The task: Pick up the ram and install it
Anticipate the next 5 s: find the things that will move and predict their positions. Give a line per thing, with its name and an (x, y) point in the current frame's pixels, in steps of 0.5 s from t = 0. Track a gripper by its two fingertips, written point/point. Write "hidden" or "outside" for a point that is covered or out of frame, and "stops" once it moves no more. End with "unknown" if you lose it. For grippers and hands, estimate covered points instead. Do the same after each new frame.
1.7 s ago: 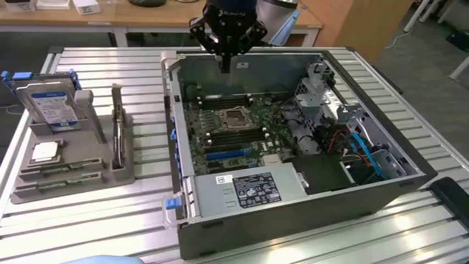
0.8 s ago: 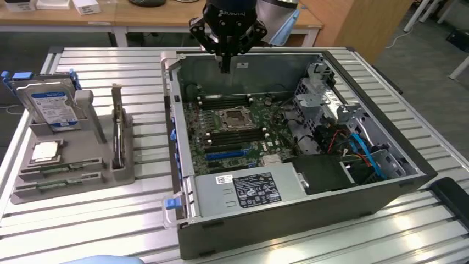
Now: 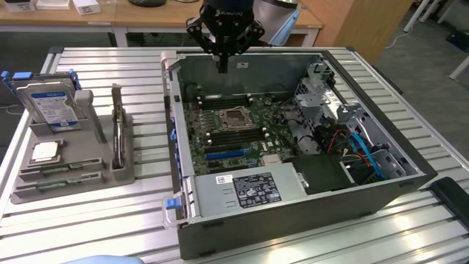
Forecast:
gripper: (222, 70)/(222, 70) (216, 71)/(216, 71) (207, 71)/(207, 71) (197, 71)/(197, 71) (188, 71)/(188, 71) (177, 72)/(177, 72) (165, 72)/(165, 72) (151, 72)/(151, 72) (137, 73)/(137, 73) (123, 73)/(123, 73) (109, 73)/(108, 73)

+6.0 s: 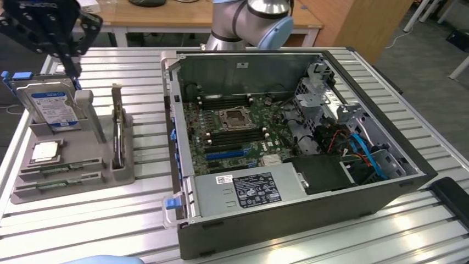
gripper: (78, 74)/(78, 74) (62, 74)/(62, 74) (45, 75)/(45, 75) (32, 75)/(32, 75) (32, 75)/(32, 75) (32, 75)/(32, 75) (32, 75)/(32, 75) (35, 79)/(34, 79) (37, 84)/(37, 84) (39, 89)/(39, 89) (41, 93)/(41, 93)

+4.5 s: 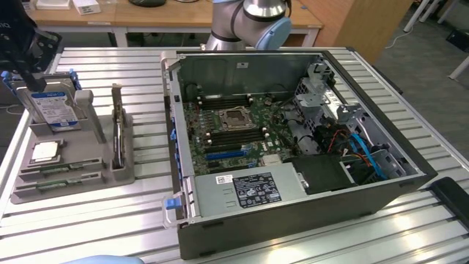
gripper: (39, 89)/(39, 89) (41, 93)/(41, 93) (43, 97)/(43, 97) (45, 101)/(45, 101) (47, 105)/(47, 105) (48, 109)/(48, 109) (50, 112)/(49, 112) (51, 116)/(51, 116) stops

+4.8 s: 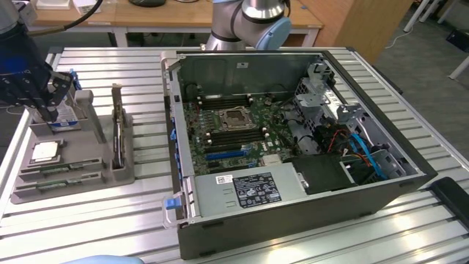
gripper: (53, 119)/(52, 119) (56, 119)/(49, 119) (59, 119)/(46, 119) (59, 120)/(47, 121) (59, 120)/(46, 122) stops

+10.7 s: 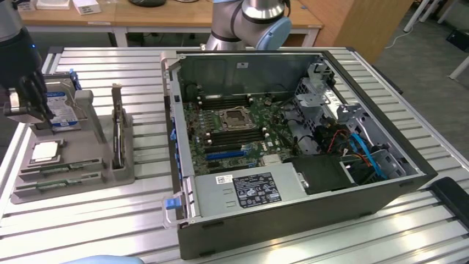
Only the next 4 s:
gripper: (47, 120)/(46, 128) (47, 120)/(46, 128) (46, 121)/(45, 129) (45, 124)/(44, 132) (44, 129)/(43, 137) (42, 135)/(41, 143) (40, 141)/(39, 149) (39, 146)/(37, 155) (40, 150)/(38, 160)

